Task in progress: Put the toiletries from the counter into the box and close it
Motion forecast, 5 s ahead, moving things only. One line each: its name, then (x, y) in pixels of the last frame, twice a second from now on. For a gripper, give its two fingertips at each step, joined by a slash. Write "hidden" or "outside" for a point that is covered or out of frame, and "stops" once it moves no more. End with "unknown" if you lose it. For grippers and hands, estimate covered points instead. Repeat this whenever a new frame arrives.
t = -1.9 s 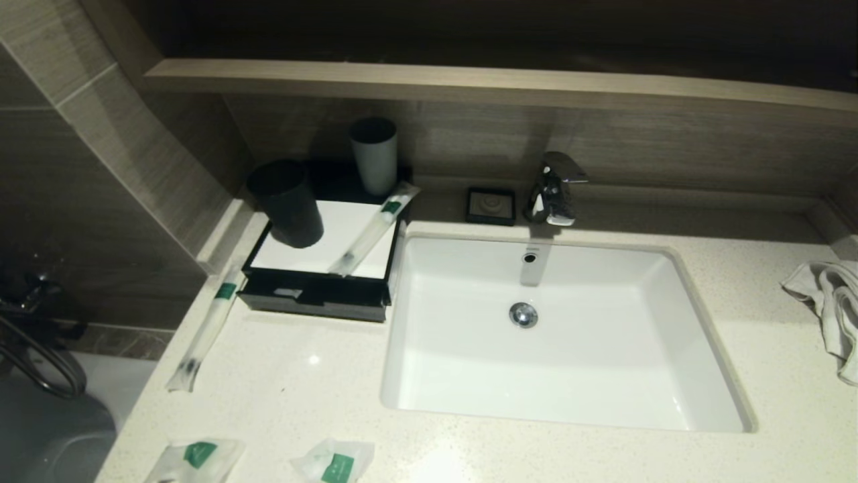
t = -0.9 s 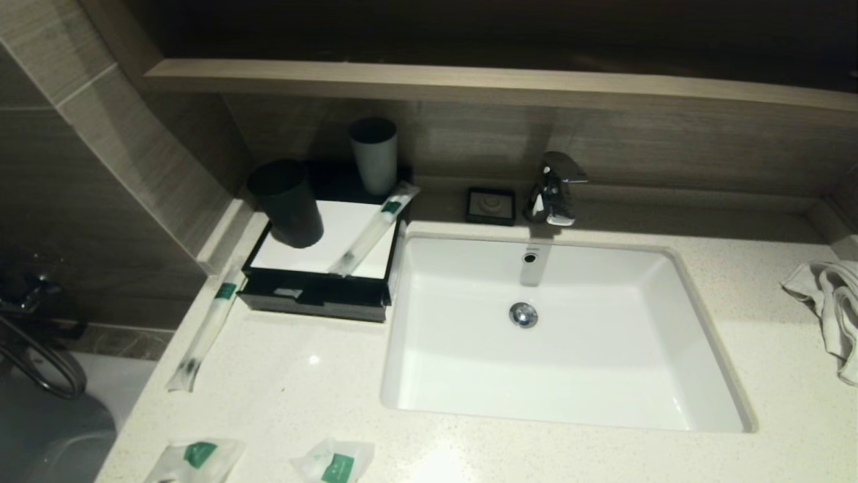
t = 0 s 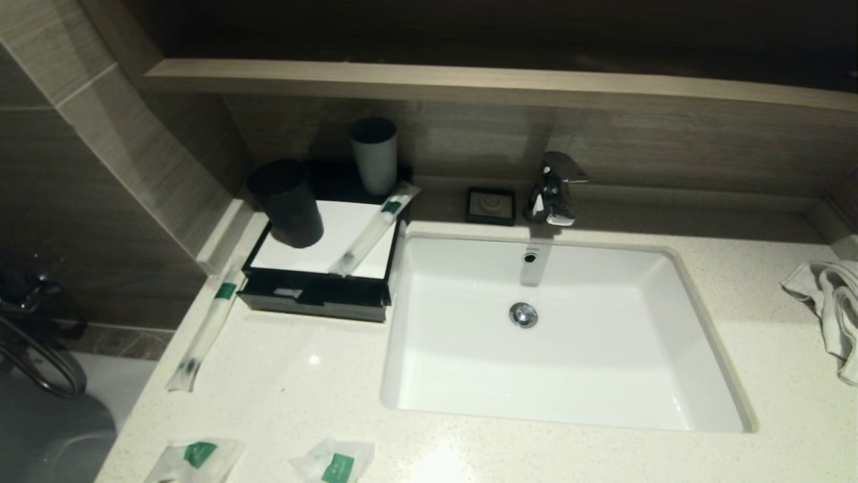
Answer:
robot's left gripper: outside outside outside outside outside outside outside outside outside (5, 353)/(7, 354) (96, 319)/(98, 319)

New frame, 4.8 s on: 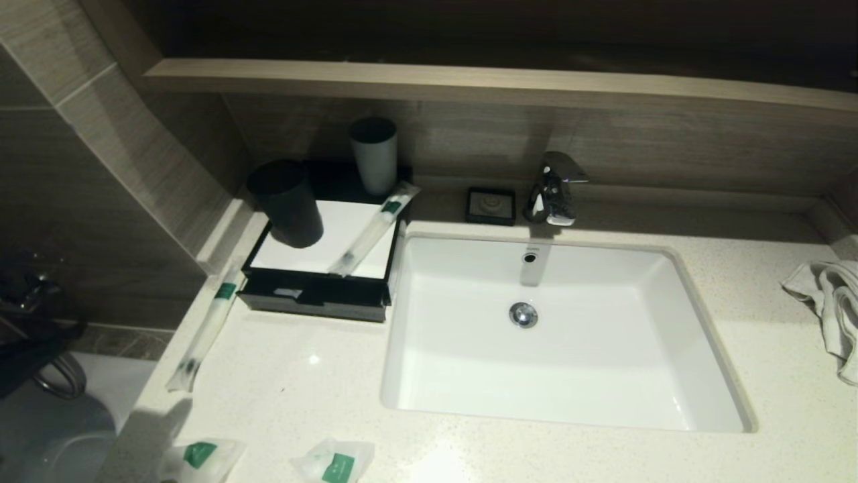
robot's left gripper: (65, 331)/(67, 332) (131, 310)/(133, 311) (159, 292)/(161, 292) (172, 289)/(174, 289) (181, 288)/(183, 288) (189, 288)/(191, 289) (201, 282)/(203, 282) (224, 272)/(226, 272) (245, 250)/(247, 251) (268, 240)/(269, 240) (272, 240)/(292, 241)

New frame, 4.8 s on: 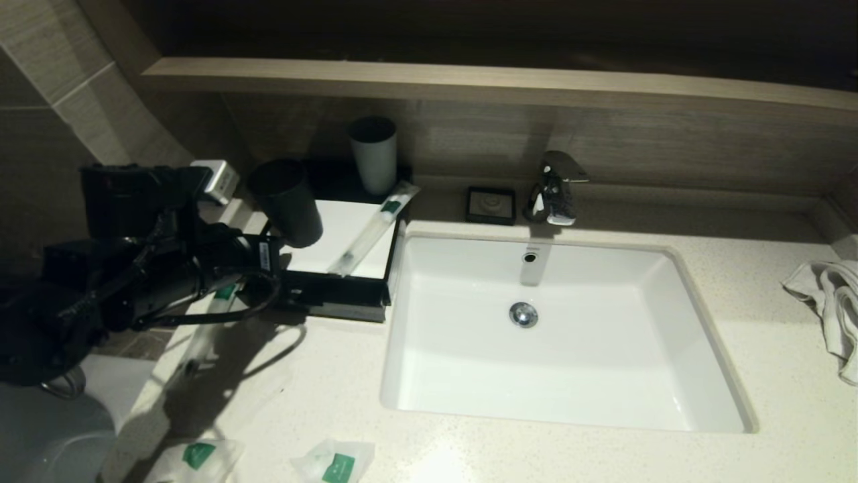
black cup: (286, 203) (286, 203) (286, 203) (286, 203) (286, 203) (286, 203) (286, 203) (286, 203) (288, 202) (289, 195) (287, 183)
robot's left gripper: (277, 240)/(280, 240) (262, 235)/(303, 238) (258, 231)/(315, 236) (259, 224)/(321, 229) (266, 221)/(330, 226) (271, 217)/(334, 221) (273, 221)/(335, 226) (270, 223)/(333, 227) (272, 223)/(333, 227) (284, 224)/(321, 227) (281, 208)/(319, 211)

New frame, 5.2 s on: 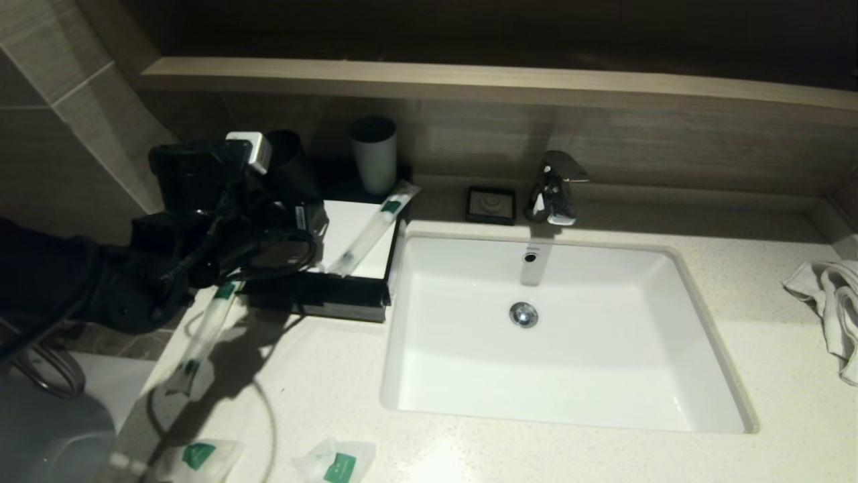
black cup: (287, 174) (296, 166) (304, 160) (306, 159) (304, 155) (305, 153) (308, 150) stops
robot's left gripper: (280, 200)/(318, 202) (289, 186)/(325, 189) (295, 184)/(331, 187) (297, 182)/(332, 185) (296, 179)/(330, 181) (298, 176)/(332, 178) (299, 173)/(334, 175) (302, 173)/(335, 175) (297, 171)/(339, 173) (289, 163)/(342, 166) (277, 169)/(336, 173)

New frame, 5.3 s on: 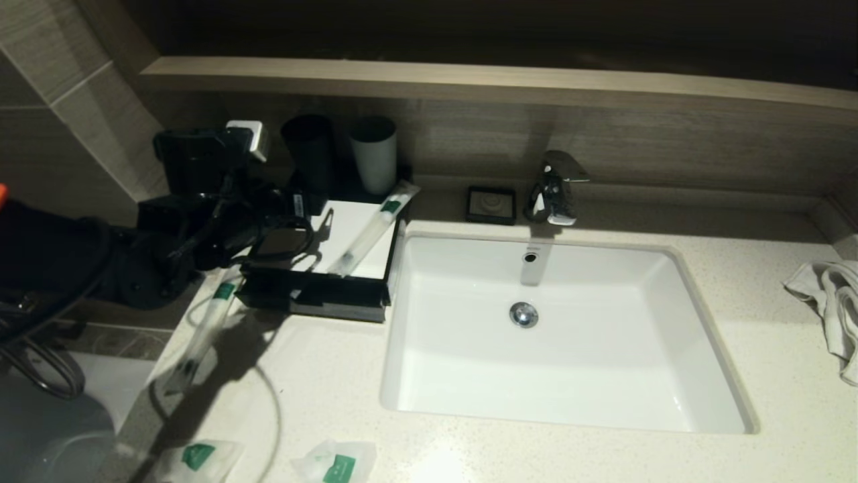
robot's left gripper: (262, 188)/(326, 192) (247, 196)/(277, 197) (249, 234)/(251, 234) (231, 274)/(233, 274) (262, 293)/(264, 293) (287, 314)/(289, 314) (298, 316)/(300, 316) (302, 312)/(304, 312) (304, 306)/(306, 306) stops

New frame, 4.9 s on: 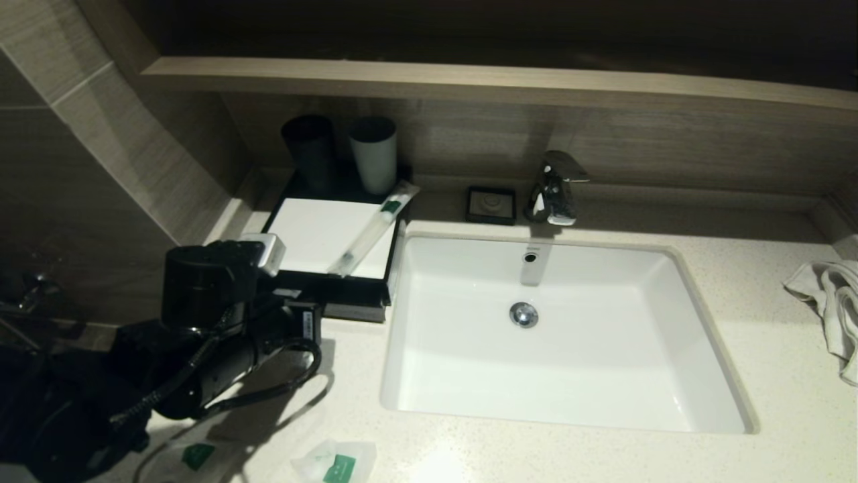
black box drawer: (318, 287) (318, 287) (318, 287) (318, 287) (318, 287) (318, 288) (316, 294) (315, 297) (315, 299) (313, 306) (310, 314)
robot's left gripper: (308, 302)/(309, 302) (308, 301)/(310, 301) (307, 301)/(309, 301) (309, 300)/(311, 300) (310, 300)/(311, 300) (311, 301)/(313, 301) (311, 302)/(313, 303) (309, 306)/(311, 306) (300, 312)/(302, 312) (293, 321)/(295, 322) (287, 333)/(289, 333)

